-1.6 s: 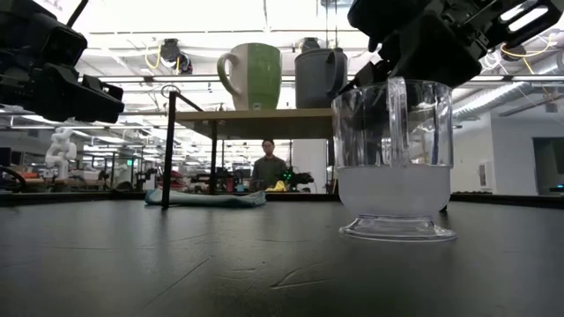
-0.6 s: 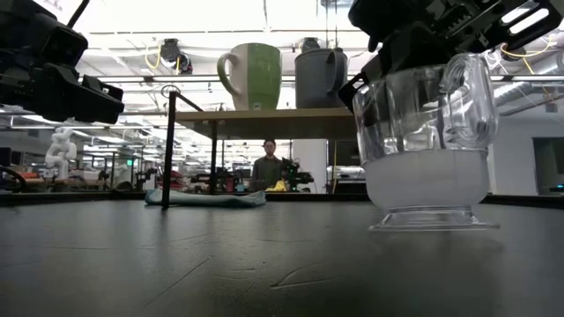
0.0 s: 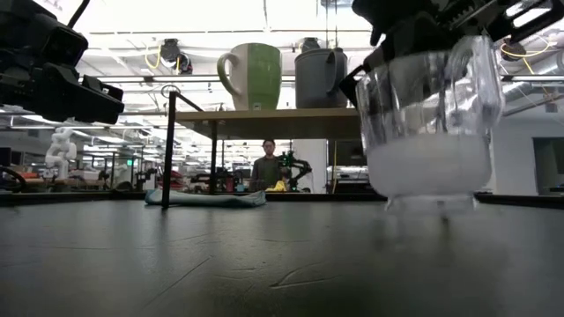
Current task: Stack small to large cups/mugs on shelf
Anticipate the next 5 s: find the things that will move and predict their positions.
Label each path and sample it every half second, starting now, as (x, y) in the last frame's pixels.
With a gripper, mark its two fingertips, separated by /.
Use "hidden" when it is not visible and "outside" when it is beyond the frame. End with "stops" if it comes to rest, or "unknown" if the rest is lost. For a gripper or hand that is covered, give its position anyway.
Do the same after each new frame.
clear plastic footed mug: (427, 130) (441, 113) (454, 96) (445, 65) (431, 30) (418, 18) (408, 36) (409, 41) (400, 37) (404, 35) (399, 37)
right gripper: (379, 106)/(369, 112) (389, 92)/(379, 99) (399, 79)/(388, 85) (399, 49)/(389, 53) (397, 14)/(387, 15) (395, 0)/(385, 4) (388, 23)/(378, 27) (390, 30)/(382, 33) (380, 22)/(372, 26) (385, 24)/(378, 27) (382, 26)/(375, 29)

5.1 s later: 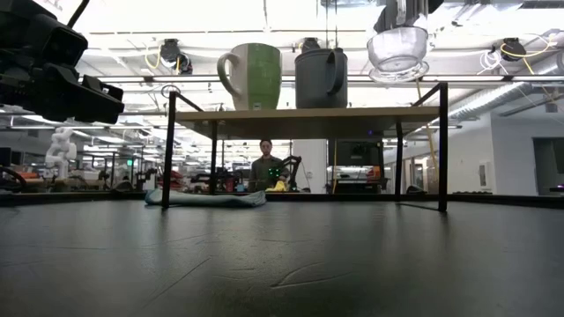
clear plastic footed mug: (398, 37) (393, 41) (387, 53) (383, 67) (382, 74) (382, 76) (382, 78) stops
right gripper: (382, 26)/(375, 30) (378, 31)/(371, 34) (376, 41)/(370, 45) (379, 54)/(372, 57) (380, 60)/(374, 63) (379, 63)/(374, 66) (379, 67)/(374, 70) (379, 68)/(374, 70) (377, 72)/(372, 75) stops

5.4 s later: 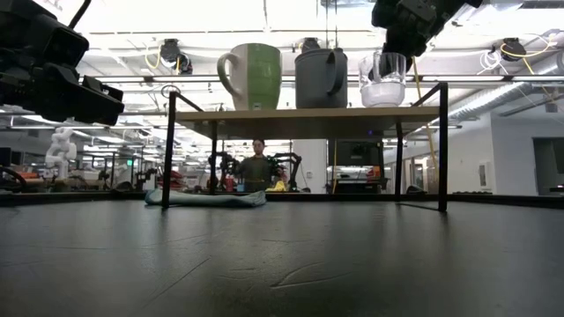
right gripper: (377, 70)/(369, 77) (377, 68)/(369, 76) (380, 56)/(375, 64) (397, 37)/(398, 45) (412, 29)/(415, 27) (429, 15)/(433, 9) (445, 19)/(454, 20) (447, 22)/(458, 25) (448, 41)/(460, 45) (439, 56)/(453, 61) (437, 64)/(450, 69)

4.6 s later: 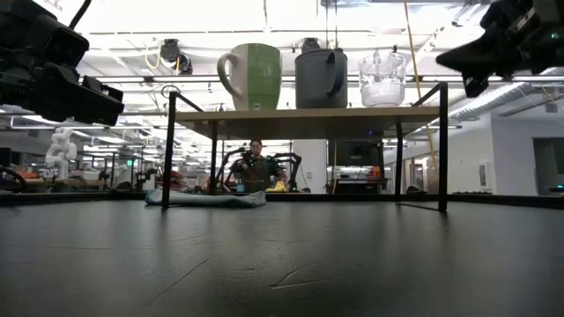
left gripper: (123, 108)/(122, 92) (119, 100)/(121, 86) (115, 91)/(120, 79) (120, 89)/(119, 75) (136, 97)/(118, 77) (144, 100)/(120, 78) (144, 100)/(120, 79) (144, 100)/(121, 80) (131, 88)/(119, 74) (122, 77)/(114, 68) (132, 88)/(118, 69)
right gripper: (436, 59)/(451, 64) (437, 65)/(449, 70) (438, 71)/(447, 76) (440, 73)/(447, 79) (441, 70)/(450, 76) (438, 67)/(447, 74) (449, 46)/(458, 62) (459, 40)/(461, 60) (472, 38)/(462, 60) (479, 39)/(464, 61) (470, 58)/(462, 68)

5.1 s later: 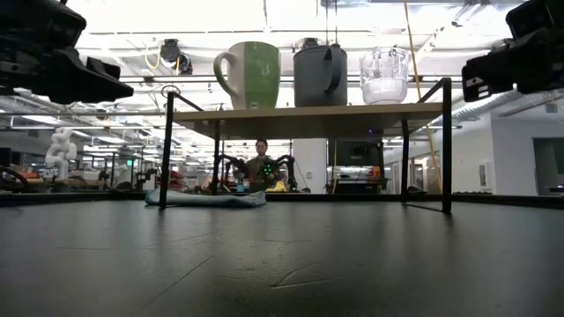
right gripper: (467, 62)/(462, 70) (474, 57)/(463, 68) (472, 54)/(461, 69) (469, 50)/(460, 70) (462, 51)/(460, 71) (454, 54)/(460, 72) (449, 55)/(460, 72) stops

